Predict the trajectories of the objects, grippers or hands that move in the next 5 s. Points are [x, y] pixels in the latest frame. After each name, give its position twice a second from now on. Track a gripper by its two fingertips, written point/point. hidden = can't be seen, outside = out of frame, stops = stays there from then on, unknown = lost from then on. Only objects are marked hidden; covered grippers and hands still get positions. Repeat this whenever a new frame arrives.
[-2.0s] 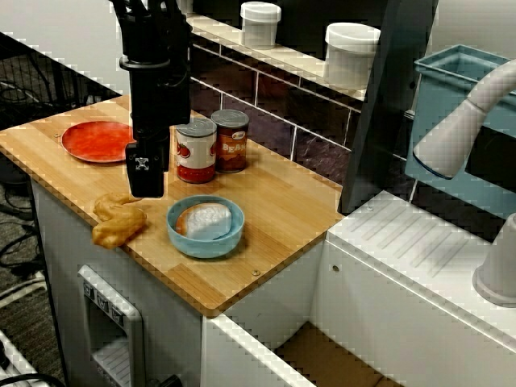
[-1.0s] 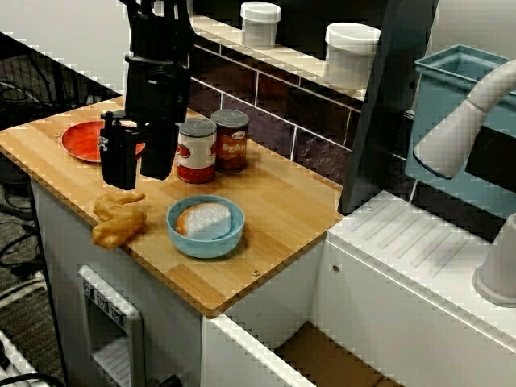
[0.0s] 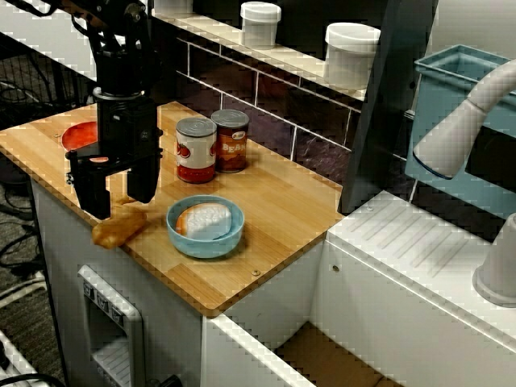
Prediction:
black robot gripper: [98, 216]/[139, 200] [97, 214]/[140, 199] [95, 210]/[137, 196] [92, 211]/[133, 197] [99, 205]/[138, 191] [142, 196]/[164, 177] [179, 200]/[172, 178] [202, 214]/[177, 192] [215, 224]/[185, 201] [215, 227]/[185, 203] [212, 230]/[183, 206]

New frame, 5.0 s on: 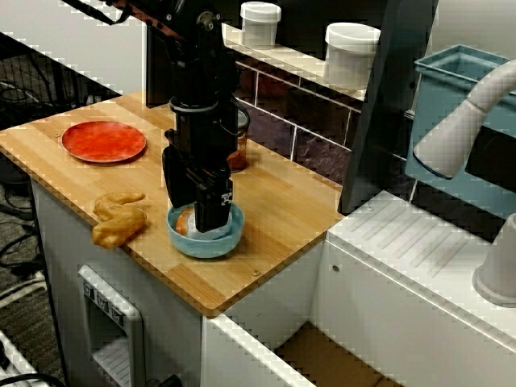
white and orange toy sushi: [204, 222] [203, 223] [203, 223] [202, 224] [206, 183] [193, 147] [150, 117] [114, 107] [100, 109] [88, 116] [81, 120]
black robot gripper: [212, 230]/[183, 206] [214, 234]/[186, 211] [215, 238]/[190, 218] [215, 240]/[192, 222] [217, 199]/[194, 182] [200, 162]/[184, 146] [153, 131]/[146, 117] [116, 119]/[111, 107] [103, 123]/[95, 110] [93, 131]/[81, 117] [89, 134]/[73, 120]

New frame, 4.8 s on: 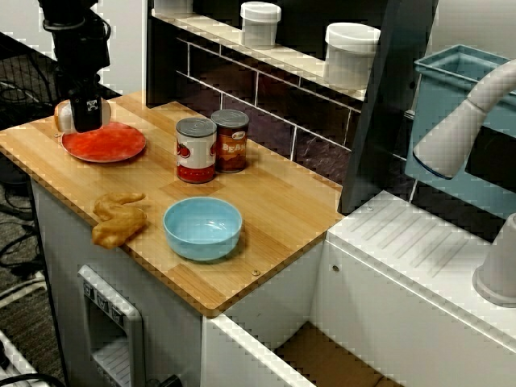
white and orange toy sushi: [82, 116] [78, 125] [85, 126] [96, 124] [99, 133] [101, 138] stops
black robot gripper: [89, 131]/[75, 118] [90, 139]/[70, 124] [97, 140]/[76, 126] [107, 138]/[85, 124] [109, 141]/[84, 123] [107, 131]/[81, 115] [95, 123]/[71, 107] [83, 117]/[59, 101] [70, 110]/[48, 95] [64, 113]/[43, 98] [58, 117]/[38, 101]

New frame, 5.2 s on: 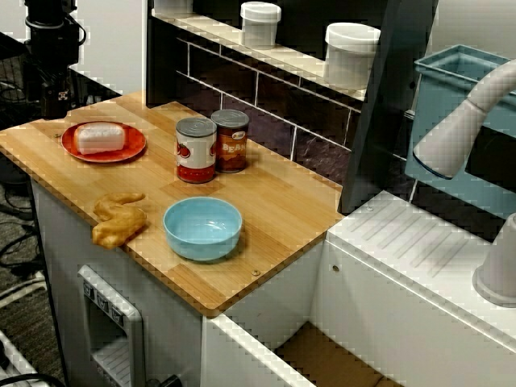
white and orange toy sushi: [101, 139] [101, 139] [101, 139] [101, 139] [102, 139] [107, 145] [108, 147] [111, 149] [116, 155] [121, 161] [126, 168]
red plate: [104, 142] [104, 142] [104, 142] [104, 142] [106, 143] [112, 149] [114, 151] [116, 154] [122, 161] [128, 168] [134, 175]
black robot gripper: [56, 118]/[36, 102] [53, 125]/[38, 113] [53, 123]/[43, 120] [59, 125]/[50, 125] [71, 128]/[62, 127] [83, 133]/[74, 132] [91, 133]/[81, 131] [97, 134]/[88, 132] [99, 140]/[91, 137] [102, 146]/[94, 143] [104, 152]/[97, 148]

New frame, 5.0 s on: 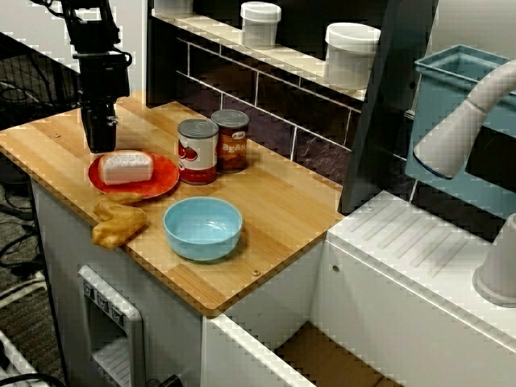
light blue bowl: [202, 229] [202, 229] [202, 229] [202, 229] [202, 229] [202, 229] [202, 229] [202, 229] [204, 229] [209, 230] [250, 233]
toy chicken wing: [119, 220] [119, 220] [119, 220] [119, 220] [119, 220] [119, 220] [119, 220] [119, 220] [115, 220] [107, 219] [103, 220]
black robot gripper: [104, 152]/[97, 148] [111, 147]/[102, 143] [135, 131]/[123, 127] [156, 144]/[150, 137] [145, 166]/[143, 158] [133, 188]/[136, 178] [125, 205]/[133, 193] [132, 206]/[140, 199] [139, 215]/[147, 208] [153, 231]/[161, 225] [194, 243]/[201, 237]

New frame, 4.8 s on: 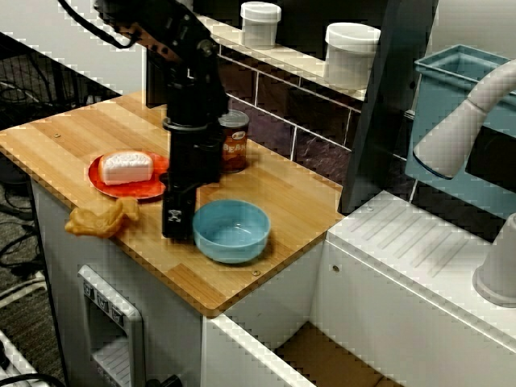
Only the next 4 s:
light blue bowl: [231, 231] [278, 235] [310, 302] [321, 336] stops
black robot gripper: [176, 238]/[183, 231] [221, 252]/[228, 246] [241, 257]/[246, 250] [244, 260]/[247, 250] [217, 245]/[220, 235] [175, 216]/[178, 204] [169, 210]/[171, 195] [176, 208]/[171, 192] [187, 202]/[171, 186]

